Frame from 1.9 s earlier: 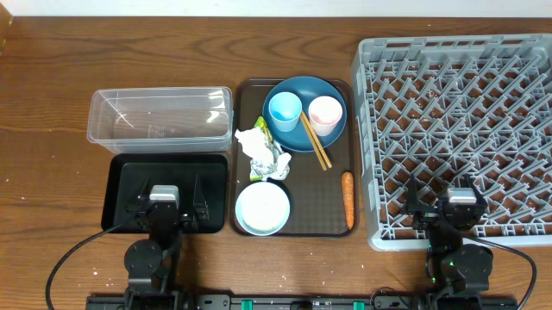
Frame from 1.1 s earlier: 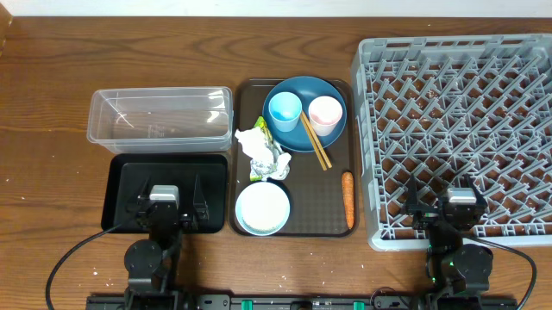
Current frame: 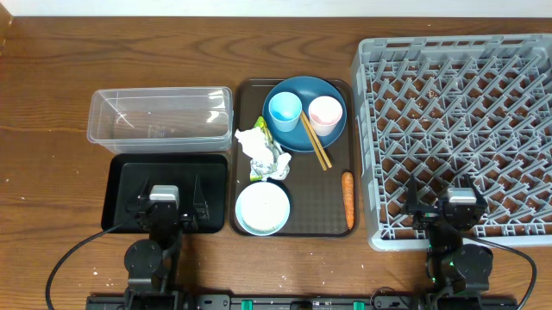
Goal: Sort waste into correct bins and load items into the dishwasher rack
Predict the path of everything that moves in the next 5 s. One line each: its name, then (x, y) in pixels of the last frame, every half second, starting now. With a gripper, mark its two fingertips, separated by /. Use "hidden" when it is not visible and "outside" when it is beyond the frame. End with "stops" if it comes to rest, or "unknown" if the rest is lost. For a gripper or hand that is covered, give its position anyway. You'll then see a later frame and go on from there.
robot's left gripper: (151, 176)/(197, 176) (151, 176)/(197, 176) (151, 176)/(197, 176) (184, 177)/(223, 186) (182, 191)/(223, 196) (190, 204)/(230, 187) (221, 198)/(255, 192) (260, 183)/(297, 186) (275, 195)/(296, 197) (278, 201)/(296, 203) (285, 204)/(301, 205)

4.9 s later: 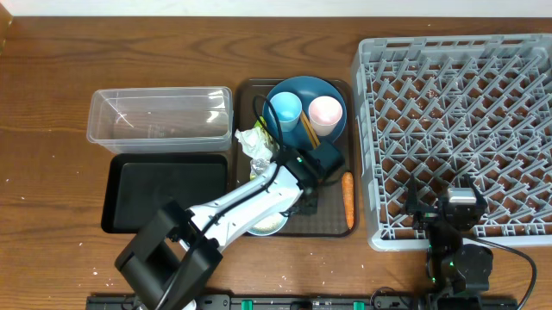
light blue bowl: (262, 208) (262, 208) (262, 208) (262, 208) (262, 208) (261, 208) (262, 208) (236, 200) (193, 185) (173, 181) (166, 182)
white rice: (262, 208) (262, 208) (262, 208) hidden hidden hidden hidden (219, 195) (191, 187) (168, 188) (161, 200)
robot's left gripper: (281, 203)/(298, 205) (281, 207)/(296, 209) (282, 207)/(293, 208) (285, 211)/(294, 212) (288, 212)/(291, 212) (284, 215)/(285, 215) (284, 215)/(285, 215) (268, 201)/(270, 201) (206, 174)/(208, 174) (180, 168)/(181, 167) (168, 178)/(168, 177)

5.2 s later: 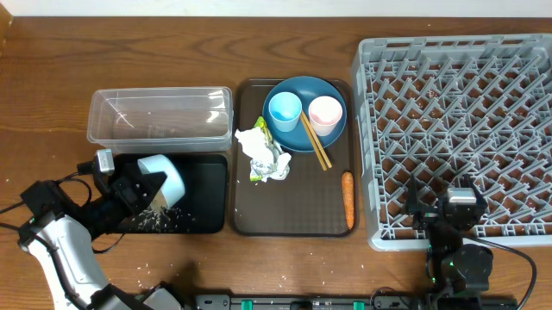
light blue bowl: (161, 180) (163, 171) (166, 171) (166, 170) (165, 168) (165, 167) (166, 167) (167, 168) (176, 170) (198, 175) (223, 189)
robot's left gripper: (164, 175)/(165, 174) (162, 166)/(162, 165) (163, 166)/(163, 166) (162, 163)/(162, 162) (162, 165)/(162, 165) (160, 161)/(160, 160) (162, 162)/(162, 162) (159, 160)/(159, 159) (161, 158)/(161, 158) (194, 164)/(194, 164) (235, 183)/(236, 183)

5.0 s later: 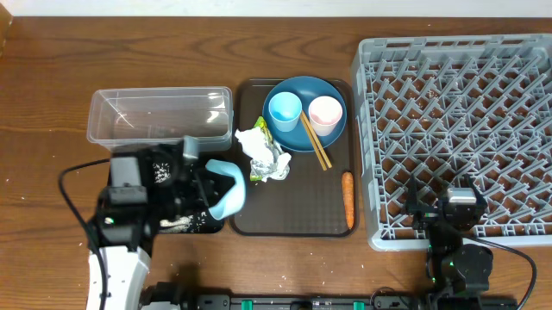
light blue bowl: (223, 189) (257, 198) (269, 203) stops
robot's left gripper: (235, 183)/(236, 183) (278, 198)/(279, 198) (291, 207)/(295, 207) (287, 188)/(319, 192) (324, 198)/(351, 203) (335, 204)/(358, 209) (334, 199)/(357, 204) (333, 199)/(349, 202) (318, 198)/(335, 201) (335, 198)/(352, 200) (338, 203)/(354, 205)

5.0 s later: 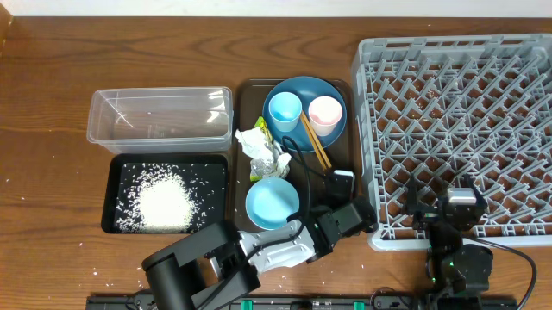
orange carrot: hidden (341, 201) hidden hidden hidden hidden hidden hidden hidden hidden (212, 190)
robot's left gripper: (338, 203)/(354, 205) (320, 207)/(338, 210) (331, 197)/(349, 205) (330, 195)/(347, 204) (335, 193)/(345, 198) (334, 197)/(341, 201) (312, 205)/(319, 209) (225, 193)/(233, 193) (185, 190)/(192, 187) (196, 188)/(204, 187) (207, 187)/(214, 187)

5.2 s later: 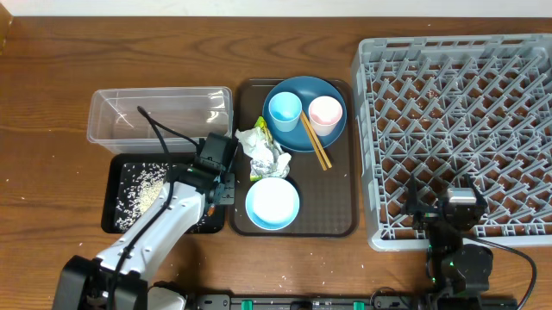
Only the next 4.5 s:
light blue bowl: (272, 203) (272, 203) (272, 203) (272, 203) (272, 203) (272, 203) (272, 203) (290, 207) (294, 208) (294, 208)
robot's left gripper: (207, 188)/(215, 188) (206, 189)/(218, 189) (203, 176)/(221, 176) (221, 180)/(233, 178) (241, 192)/(249, 192) (246, 188)/(247, 188) (243, 188)/(244, 188) (268, 189)/(269, 189) (258, 176)/(272, 178) (246, 168)/(266, 171)

